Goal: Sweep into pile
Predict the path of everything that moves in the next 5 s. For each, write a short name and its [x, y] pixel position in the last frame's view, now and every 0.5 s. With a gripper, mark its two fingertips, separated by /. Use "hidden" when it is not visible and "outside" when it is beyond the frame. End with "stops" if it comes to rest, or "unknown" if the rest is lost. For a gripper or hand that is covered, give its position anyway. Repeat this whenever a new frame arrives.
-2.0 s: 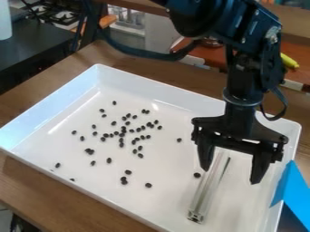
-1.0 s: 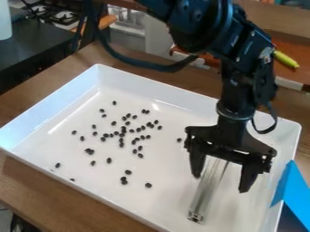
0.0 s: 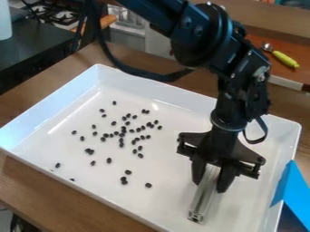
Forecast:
silver aluminum bar: [208, 186] [207, 186] [188, 181] [153, 173] [124, 164] [69, 148] [42, 134] [116, 126] [187, 124] [201, 139] [197, 142]
black beans: [121, 140] [121, 140] [121, 140] [119, 140] [113, 138] [89, 135] [80, 134] stops
black robot gripper: [198, 184]/[220, 192] [198, 184]/[220, 191] [178, 178]/[199, 186] [143, 169]/[164, 176] [114, 159]/[133, 166] [59, 142]/[77, 149] [29, 131]/[49, 140] [106, 125]/[127, 129] [176, 126]/[198, 127] [190, 141]/[211, 143] [187, 145]/[209, 146]

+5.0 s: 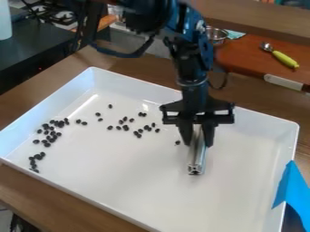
silver aluminum bar: [197, 142] [175, 136] [152, 130] [130, 125] [107, 122] [88, 123] [90, 124] [109, 112] [127, 113] [123, 116] [117, 117]
black beans: [80, 134] [79, 133] [77, 132] [75, 132] [68, 131] [61, 132] stops
black robot gripper: [187, 145]/[209, 146] [165, 139]/[185, 139] [142, 133]/[162, 132] [119, 128]/[138, 125] [98, 128]/[116, 123] [79, 130]/[97, 123] [80, 128]/[100, 123] [101, 117]/[120, 110] [120, 119]/[138, 111] [117, 123]/[134, 114] [111, 124]/[127, 115]

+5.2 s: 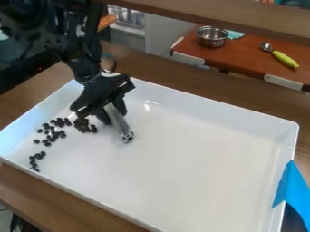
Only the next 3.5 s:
silver aluminum bar: [115, 118] [89, 124] [77, 136] [67, 140] [57, 138] [90, 137] [152, 138] [194, 158]
black beans: [62, 132] [59, 134] [53, 139] [46, 141] [40, 142] stops
black robot gripper: [108, 124]/[124, 115] [81, 133]/[98, 122] [71, 144]/[88, 133] [59, 147]/[78, 137] [47, 139]/[69, 136] [80, 138]/[102, 137] [142, 141]/[164, 140] [183, 160]/[205, 161]

